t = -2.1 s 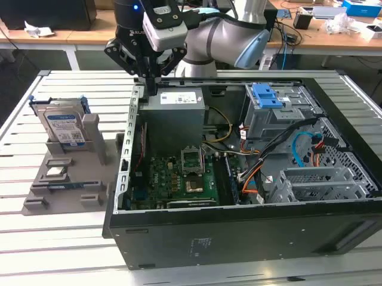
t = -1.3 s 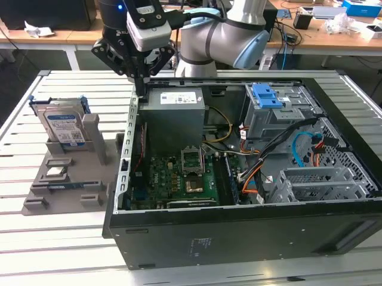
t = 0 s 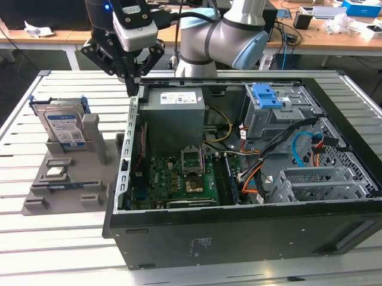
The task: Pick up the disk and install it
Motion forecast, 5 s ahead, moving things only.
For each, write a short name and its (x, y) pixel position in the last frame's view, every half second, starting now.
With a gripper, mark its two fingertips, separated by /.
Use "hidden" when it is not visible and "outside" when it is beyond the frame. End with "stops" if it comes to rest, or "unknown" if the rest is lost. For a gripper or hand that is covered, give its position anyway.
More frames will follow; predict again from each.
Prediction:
gripper: (139, 94)/(138, 94) (134, 94)/(133, 94) (129, 94)/(128, 94) (124, 94)/(124, 94) (120, 94)/(119, 94) (116, 94)/(116, 94) (110, 94)/(110, 94) (105, 94)/(105, 94) (98, 94)/(98, 94) (92, 94)/(92, 94) (86, 94)/(85, 94)

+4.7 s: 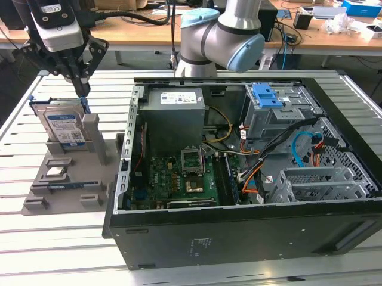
gripper: (89, 94)/(88, 94) (83, 94)/(82, 94) (78, 95)/(78, 95) (73, 95)/(73, 95) (68, 95)/(68, 95) (65, 94)/(65, 94) (54, 94)/(54, 94) (43, 94)/(43, 94) (34, 95)/(33, 95) (27, 95)/(26, 95) (20, 96)/(19, 96)

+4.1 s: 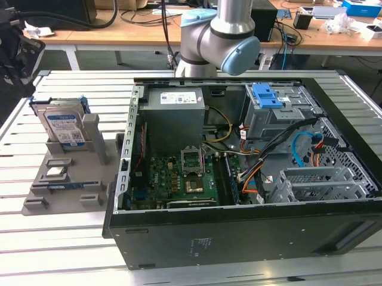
gripper: (32, 95)/(32, 95) (26, 95)/(25, 95) (19, 96)/(19, 96) (19, 96)/(19, 96) (19, 96)/(19, 96) (19, 96)/(19, 96) stops

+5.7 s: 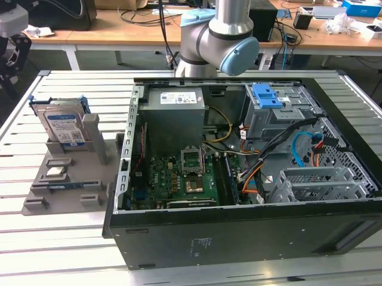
gripper: (17, 98)/(16, 98) (16, 97)/(16, 98) (16, 97)/(16, 98) (16, 97)/(16, 98) (16, 97)/(16, 98) (16, 97)/(15, 98) (15, 97)/(15, 98) (15, 97)/(15, 98) (17, 96)/(14, 99) (20, 93)/(10, 102) (22, 89)/(7, 105)

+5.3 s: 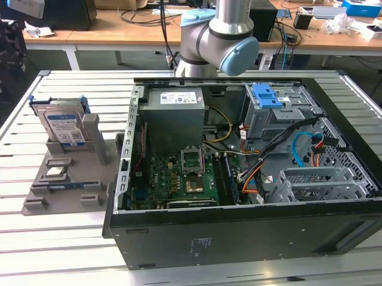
gripper: (25, 88)/(10, 103) (27, 87)/(13, 102) (29, 88)/(17, 103) (35, 89)/(24, 104) (41, 91)/(31, 105) (44, 93)/(34, 108) (47, 93)/(38, 108) (51, 92)/(43, 106) (54, 94)/(47, 107) (56, 97)/(49, 111) (57, 101)/(51, 114)

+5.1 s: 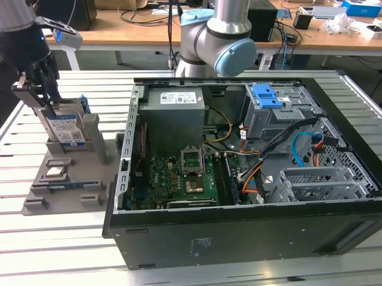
gripper: (58, 102)/(51, 115) (59, 105)/(54, 118) (60, 107)/(55, 120) (61, 109)/(56, 122) (62, 110)/(57, 123) (62, 110)/(57, 123) (62, 110)/(57, 123) (61, 113)/(58, 121) stops

